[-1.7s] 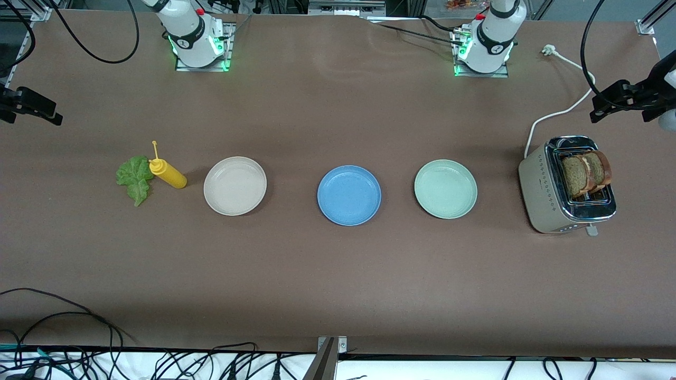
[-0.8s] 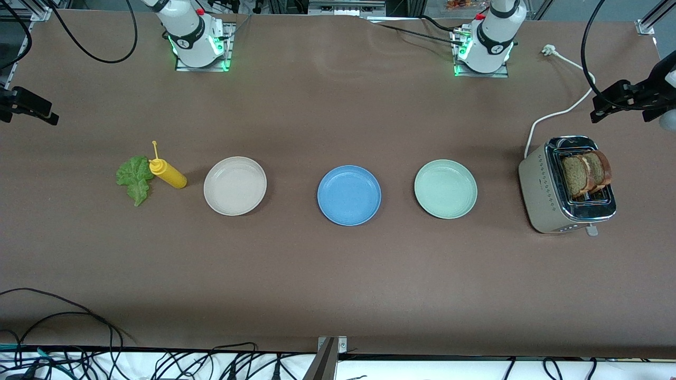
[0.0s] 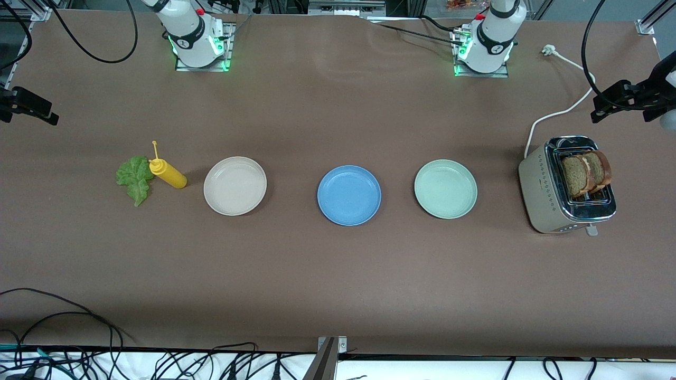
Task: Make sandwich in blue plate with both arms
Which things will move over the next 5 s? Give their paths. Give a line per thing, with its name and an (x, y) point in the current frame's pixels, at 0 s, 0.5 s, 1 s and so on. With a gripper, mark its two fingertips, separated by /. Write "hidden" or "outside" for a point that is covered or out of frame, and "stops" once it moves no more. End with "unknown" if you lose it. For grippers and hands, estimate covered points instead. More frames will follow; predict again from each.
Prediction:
robot's left gripper: (595, 118)/(643, 117) (595, 118)/(643, 117) (593, 118)/(641, 117) (605, 132)/(651, 129) (593, 146)/(637, 142) (581, 156)/(621, 153) (564, 168)/(600, 164) (557, 167)/(591, 164) (563, 170)/(596, 167) (565, 171)/(588, 169) (577, 171)/(582, 170)

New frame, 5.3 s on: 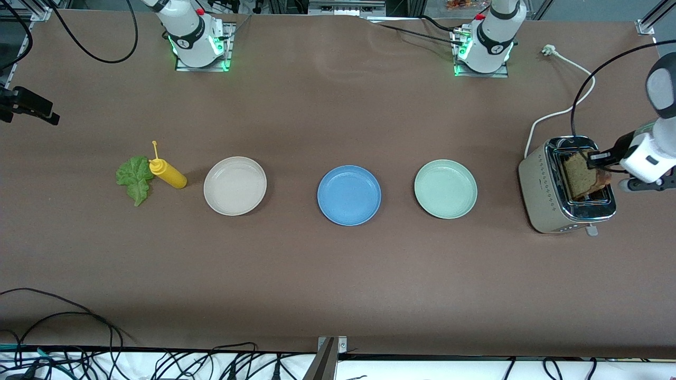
bread slice: (584, 174) (597, 167) (562, 169) (486, 177) (409, 177) (365, 176) (347, 180) (338, 184) (343, 188) (348, 191) (353, 193)
robot's left gripper: (590, 165)/(595, 165) (619, 149)/(623, 149) (576, 151)/(580, 151) (499, 163)/(502, 163) (421, 165)/(424, 166) (373, 167)/(376, 168) (352, 171)/(355, 172) (343, 176)/(345, 176) (346, 180)/(350, 181) (349, 192)/(365, 192) (371, 206)/(394, 203)

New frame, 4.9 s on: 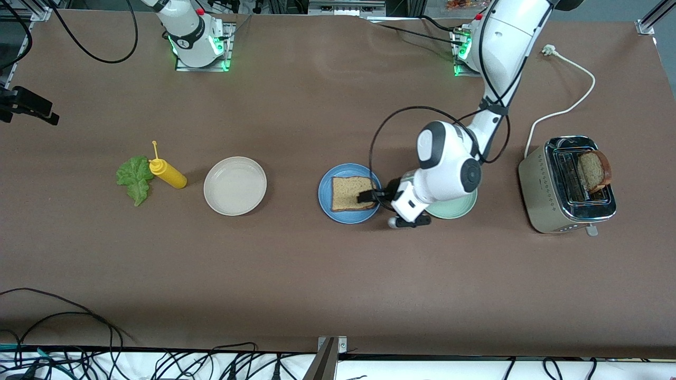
green lettuce leaf: (135, 178) (135, 178) (135, 178) (135, 178) (135, 178) (135, 178) (135, 178) (135, 178) (127, 177) (112, 174) (105, 153)
robot's left gripper: (359, 200)/(382, 199) (392, 218)/(414, 213) (462, 220)/(486, 216) (528, 189)/(564, 187) (556, 158)/(599, 156) (565, 143)/(610, 142) (565, 135)/(608, 134) (571, 134)/(615, 133) (581, 135)/(625, 133) stops
robot's right gripper: (12, 118)/(55, 121) (12, 119)/(55, 121) (29, 127)/(71, 128) (51, 146)/(90, 142) (72, 175)/(102, 167) (101, 190)/(123, 180) (116, 195)/(134, 185) (131, 192)/(139, 187) (133, 190)/(133, 190) (113, 183)/(113, 183) (107, 162)/(107, 161)

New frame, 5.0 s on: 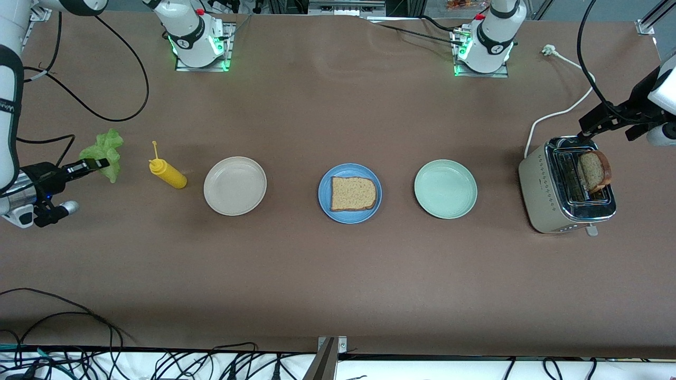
green lettuce leaf: (103, 154) (152, 152) (227, 164) (318, 194) (357, 195) (355, 189) stops
robot's right gripper: (106, 163)/(107, 162) (148, 154)/(149, 154) (218, 173)/(219, 173) (311, 206)/(312, 206) (349, 206)/(350, 207) (344, 199)/(344, 200) (338, 196)/(346, 203) (307, 202)/(333, 215) (259, 202)/(291, 206) (224, 202)/(260, 200) (192, 190)/(230, 184)

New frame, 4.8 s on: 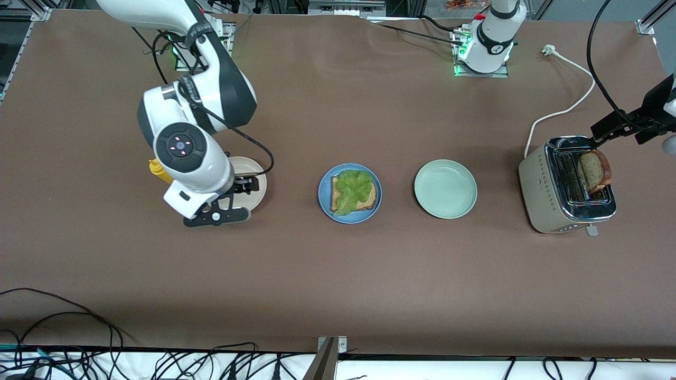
robot's left gripper: (592, 144)/(636, 140) (590, 144)/(634, 140) (589, 144)/(633, 140) (588, 144)/(631, 140) (582, 143)/(626, 141) (578, 143)/(622, 141) (578, 143)/(622, 140) (578, 142)/(622, 140) (573, 141)/(617, 140) stops
robot's right gripper: (209, 195)/(246, 191) (163, 188)/(201, 178) (105, 183)/(141, 164) (73, 175)/(98, 150) (97, 189)/(107, 161) (139, 200)/(140, 172) (160, 197)/(159, 170) (174, 190)/(172, 165) (178, 186)/(177, 168) (175, 181)/(174, 175) (169, 180)/(169, 174)

